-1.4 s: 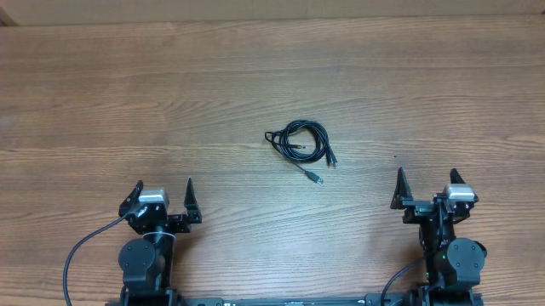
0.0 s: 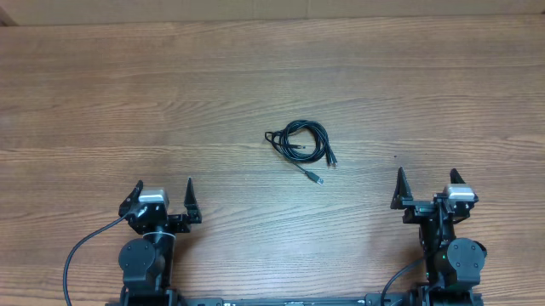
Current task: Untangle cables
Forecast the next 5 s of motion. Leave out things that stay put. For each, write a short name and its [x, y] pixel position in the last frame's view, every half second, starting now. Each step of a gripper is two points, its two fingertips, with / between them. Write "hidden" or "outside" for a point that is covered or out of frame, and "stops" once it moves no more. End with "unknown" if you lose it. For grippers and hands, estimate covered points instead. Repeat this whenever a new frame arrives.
robot's left gripper: [143, 182]/[188, 180] [143, 182]/[188, 180] [143, 182]/[188, 180] [143, 182]/[189, 180] [148, 178]/[193, 178] [159, 159]/[206, 169] [208, 154]/[242, 145] [234, 157]/[264, 133] [245, 147]/[269, 116] [254, 147]/[278, 119] [273, 147]/[273, 147]
robot's right gripper: [402, 170]/[449, 171] [402, 168]/[443, 172] [395, 171]/[433, 174] [423, 144]/[469, 156] [408, 129]/[455, 137] [383, 133]/[429, 136] [365, 142]/[410, 142] stops

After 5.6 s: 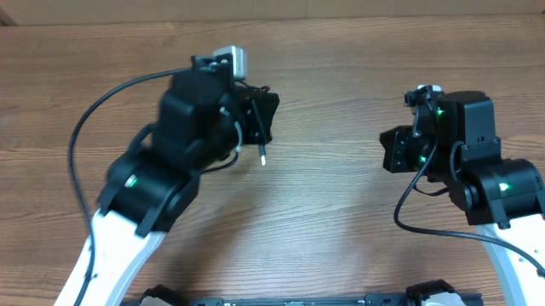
tangled black cables: [252, 117] [328, 149] [279, 119] [297, 132] [263, 120] [252, 118] [264, 127] [279, 128] [286, 117] [313, 141] [336, 147]
robot's left gripper: [276, 99]/[276, 99] [304, 97]/[304, 97] [298, 86]/[298, 86] [293, 79]/[293, 79] [289, 77]/[289, 77] [268, 76]/[268, 76] [276, 73]/[276, 73] [283, 78]/[283, 77] [161, 125]/[161, 125] [106, 155]/[106, 155] outside
robot's right gripper: [380, 138]/[380, 138] [331, 143]/[331, 143] [320, 171]/[332, 132] [306, 177]/[309, 142] [282, 197]/[277, 156] [272, 154]/[287, 120] [270, 142]/[291, 111] [279, 125]/[279, 124] [383, 77]/[383, 77] [487, 73]/[487, 73] outside

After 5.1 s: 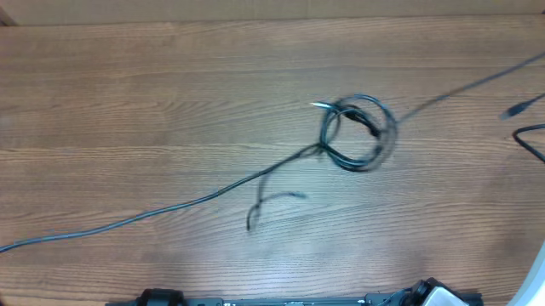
tangled black cables: [341, 146] [322, 149] [279, 140] [263, 142] [257, 148] [248, 152] [237, 157] [240, 160] [299, 154] [311, 157] [315, 163]
robot's left gripper: outside outside [16, 102]/[16, 102] [88, 69]/[124, 53] [77, 83]/[122, 66] [81, 94]/[126, 78] [81, 99]/[128, 83] [90, 114]/[143, 98] [228, 96]/[253, 118] [271, 93]/[283, 116] [320, 82]/[326, 120]
robot's right gripper: outside outside [466, 27]/[466, 27] [350, 65]/[389, 62] [300, 109]/[325, 122] [289, 135]/[306, 146] [280, 146]/[280, 146] [246, 99]/[246, 99] [319, 84]/[319, 84] [327, 94]/[327, 94] [326, 117]/[326, 117]

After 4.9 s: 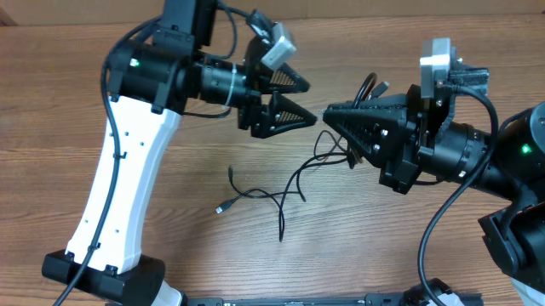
tangled black cables: [315, 162] [313, 167] [313, 165] [281, 145] [312, 141] [378, 153] [355, 154] [343, 167] stops
robot's left gripper: [311, 88]/[317, 118] [338, 83]/[343, 124] [363, 109]/[363, 109] [286, 86]/[286, 86] [189, 96]/[189, 96] [119, 113]/[119, 113] [151, 106]/[152, 106] [204, 107]/[205, 108] [197, 112]/[198, 112] [195, 115]/[195, 115] [194, 119]/[194, 119]
robot's right gripper: [328, 113]/[328, 113] [325, 128]/[325, 128] [325, 132]/[325, 132] [343, 115]/[343, 115] [389, 80]/[389, 80] [499, 62]/[499, 62] [374, 96]/[374, 96] [292, 133]/[297, 130] [305, 119]/[351, 121] [350, 136]/[379, 150] [350, 153]/[374, 165]

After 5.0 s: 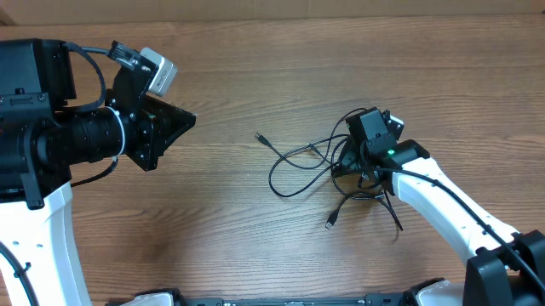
tangled black cables: [342, 168] [343, 167] [320, 143] [322, 128] [321, 132] [317, 136] [238, 106] [253, 109] [280, 109] [293, 114] [298, 116]
robot's left gripper: [194, 119]/[194, 119] [192, 121]/[192, 121] [174, 105]/[213, 132] [258, 106]/[276, 151] [311, 104]/[340, 137] [292, 129]/[293, 129] [215, 122]/[215, 122] [233, 107]/[234, 107] [273, 107]/[273, 107] [290, 114]/[290, 114] [291, 114]/[291, 114]
robot's right gripper: [350, 153]/[374, 165] [360, 158]/[361, 158] [342, 112]/[342, 112] [347, 98]/[347, 98] [347, 99]/[347, 99] [371, 95]/[371, 95] [368, 89]/[396, 99] [296, 90]/[305, 89] [281, 88]/[292, 88] [285, 83]/[296, 84] [308, 71]/[318, 74]

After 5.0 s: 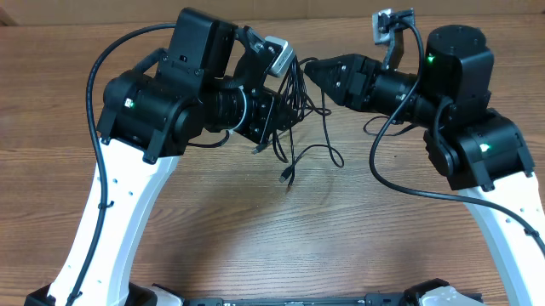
tangled black cables: [298, 116] [297, 115] [297, 114] [293, 112] [292, 113] [298, 117] [284, 119] [279, 120] [291, 126] [302, 127] [338, 123]
robot's left gripper: [291, 114]/[291, 114] [291, 112]/[291, 112] [291, 112]/[291, 112] [283, 109]/[283, 109] [284, 108]/[285, 108] [299, 115]/[299, 115] [262, 135]/[262, 135] [267, 117]/[267, 117] [284, 124]/[284, 124] [289, 132]/[289, 132] [268, 157]/[281, 163]
robot's right gripper: [308, 71]/[318, 74] [297, 78]/[307, 80] [314, 69]/[324, 72] [308, 75]/[317, 78] [289, 84]/[299, 86] [299, 81]/[300, 81] [366, 74]/[366, 74] [313, 82]/[331, 87] [284, 99]/[298, 99] [296, 102]/[296, 102] [357, 77]/[357, 77]

